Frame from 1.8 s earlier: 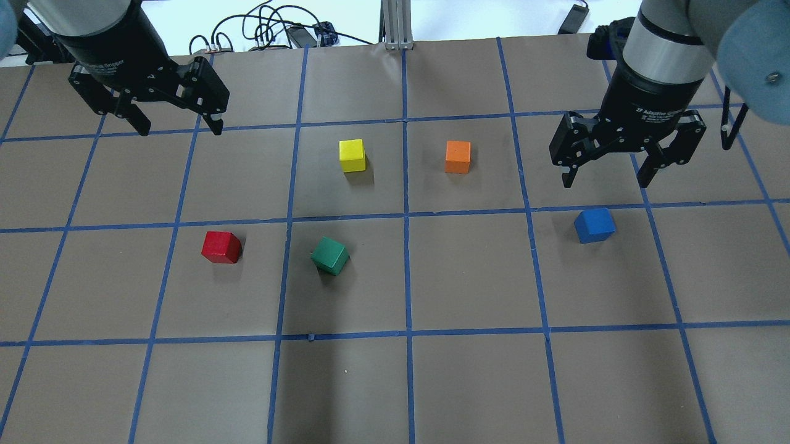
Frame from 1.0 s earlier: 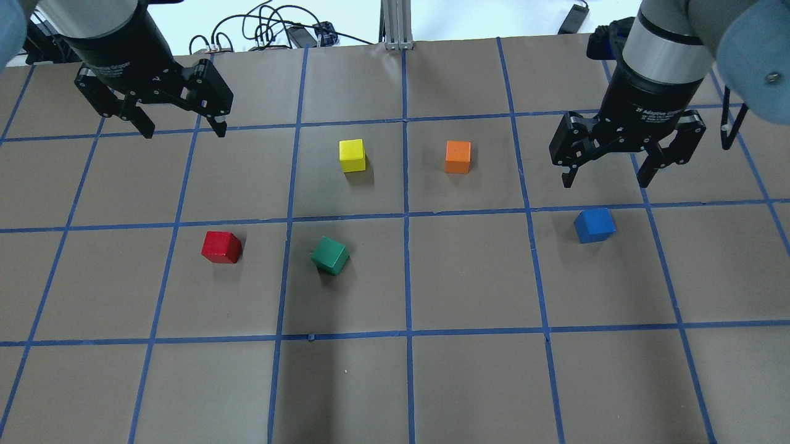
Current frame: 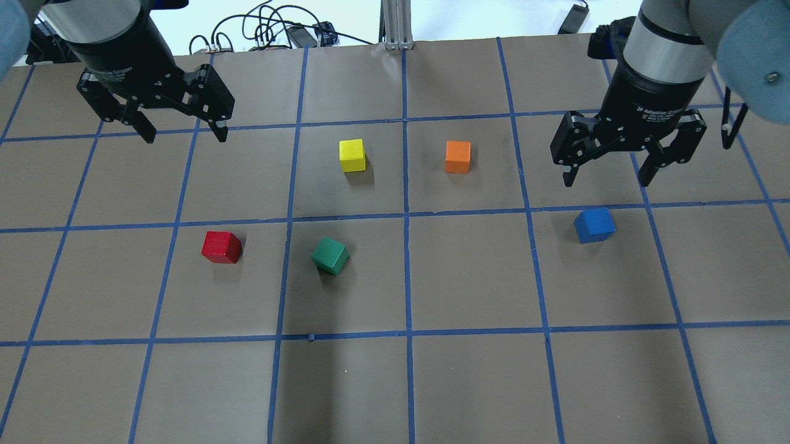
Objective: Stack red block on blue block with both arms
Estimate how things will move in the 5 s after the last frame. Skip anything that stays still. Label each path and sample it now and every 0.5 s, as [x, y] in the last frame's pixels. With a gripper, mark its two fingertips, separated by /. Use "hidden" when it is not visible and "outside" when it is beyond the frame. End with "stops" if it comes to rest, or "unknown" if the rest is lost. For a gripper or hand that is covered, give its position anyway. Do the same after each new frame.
red block: [221, 247] [221, 247] [221, 247] [221, 247] [220, 248] [240, 229] [281, 208] [392, 224] [431, 255] [439, 257] [441, 254]
robot's left gripper: [155, 137]/[221, 135] [159, 157]/[218, 154] [179, 201]/[228, 198] [196, 236]/[239, 235] [199, 245]/[238, 244] [210, 230]/[235, 229] [279, 206]/[306, 203] [375, 219]/[402, 215] [417, 253]/[442, 248] [418, 249]/[449, 243] [357, 206]/[406, 200]

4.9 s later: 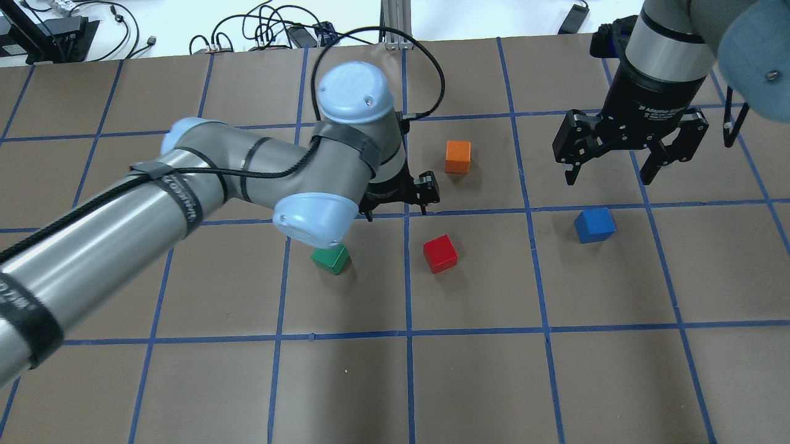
red block: [441, 254] [441, 254] [441, 254] [441, 254] [441, 254] [441, 254] [441, 254] [441, 254] [443, 254] [444, 252] [478, 197]
robot's left gripper: [370, 214]/[418, 207] [260, 173]/[315, 169] [184, 140]/[247, 138] [186, 129]/[248, 127] [163, 135]/[229, 136] stops
robot's right gripper: [571, 181]/[640, 181] [560, 179]/[628, 179] [483, 180]/[541, 172] [459, 213]/[510, 203] [446, 233]/[494, 222] [429, 244]/[474, 232] [424, 251]/[468, 238] [423, 254]/[465, 241] [427, 258]/[461, 248] [431, 251]/[456, 244] [456, 204]/[485, 199]

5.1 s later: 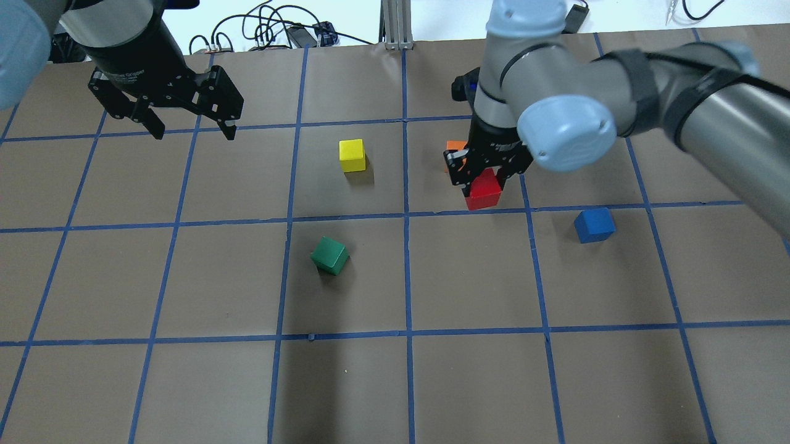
red block: [483, 190] [558, 169] [608, 178] [615, 197] [613, 207] [611, 211] [607, 214] stops
robot's right gripper: [466, 195]/[495, 190] [556, 161]/[589, 158] [600, 179]/[632, 175] [599, 198]/[628, 194] [601, 210]/[630, 206] [593, 212]/[621, 209] [592, 212]/[619, 209] [590, 217]/[618, 214] stops

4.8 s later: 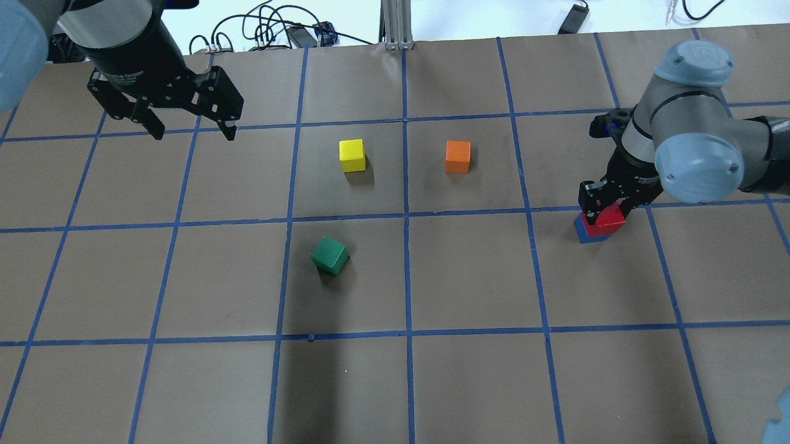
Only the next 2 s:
robot's right gripper: [591, 220]/[618, 217] [585, 217]/[631, 211] [595, 197]/[645, 192] [584, 163]/[644, 160] [558, 167]/[623, 165]

